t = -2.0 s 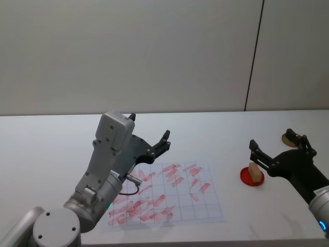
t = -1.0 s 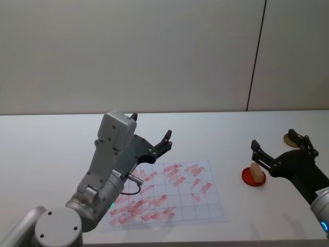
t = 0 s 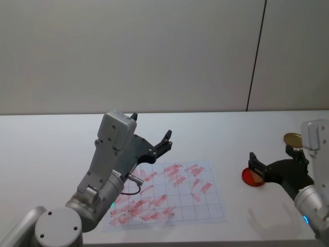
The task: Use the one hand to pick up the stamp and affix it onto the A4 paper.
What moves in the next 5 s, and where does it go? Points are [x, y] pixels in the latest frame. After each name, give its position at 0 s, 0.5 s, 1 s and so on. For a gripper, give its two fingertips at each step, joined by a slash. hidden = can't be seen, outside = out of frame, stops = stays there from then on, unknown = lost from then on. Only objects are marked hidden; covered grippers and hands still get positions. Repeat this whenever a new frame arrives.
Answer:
wooden stamp: [257, 173] [257, 173] [257, 173] [255, 172] [255, 172] [256, 172] [260, 173] [262, 173] [264, 173] [263, 151] [251, 144]
round red ink pad: [254, 177] [254, 177] [254, 177] [253, 176] [252, 176] [254, 176] [258, 176] [261, 176] stops
robot's right gripper: [250, 157]/[283, 149] [251, 161]/[283, 154] [251, 166]/[282, 160] [245, 168]/[274, 163] [241, 168]/[268, 164] [244, 170]/[259, 166] [253, 171]/[259, 169] [257, 173]/[263, 172] [257, 172]/[264, 171] [256, 150]/[263, 149] [243, 144]/[250, 143]

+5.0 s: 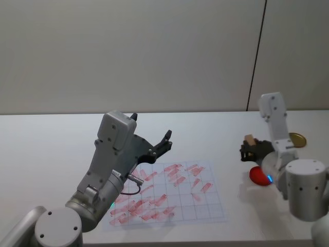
wooden stamp: [251, 144] [227, 167] [215, 187] [208, 194] [206, 194] [209, 195] [211, 190] [212, 182] [220, 172] [235, 162] [251, 152]
grid paper with red marks: [162, 195] [162, 195] [160, 194] [160, 194] [158, 193] [161, 193] [163, 191] [163, 187] stops
robot's right gripper: [243, 144]/[250, 143] [221, 167]/[227, 165] [211, 188]/[217, 185] [204, 195]/[210, 192] [202, 197]/[208, 194] [204, 200]/[210, 197] [206, 201]/[212, 199] [206, 196]/[212, 194] [206, 165]/[213, 163] [219, 150]/[226, 147] [245, 155]/[252, 153]

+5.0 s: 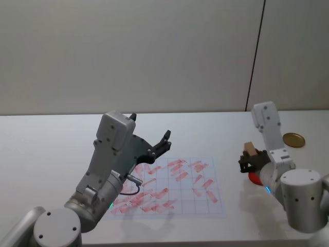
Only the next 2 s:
wooden stamp: [251, 152] [262, 159] [263, 164] [265, 168] [266, 171]
robot's right gripper: [245, 155]/[252, 153] [257, 161]/[264, 160] [257, 165]/[264, 164] [253, 169]/[267, 165] [248, 158]/[274, 152]

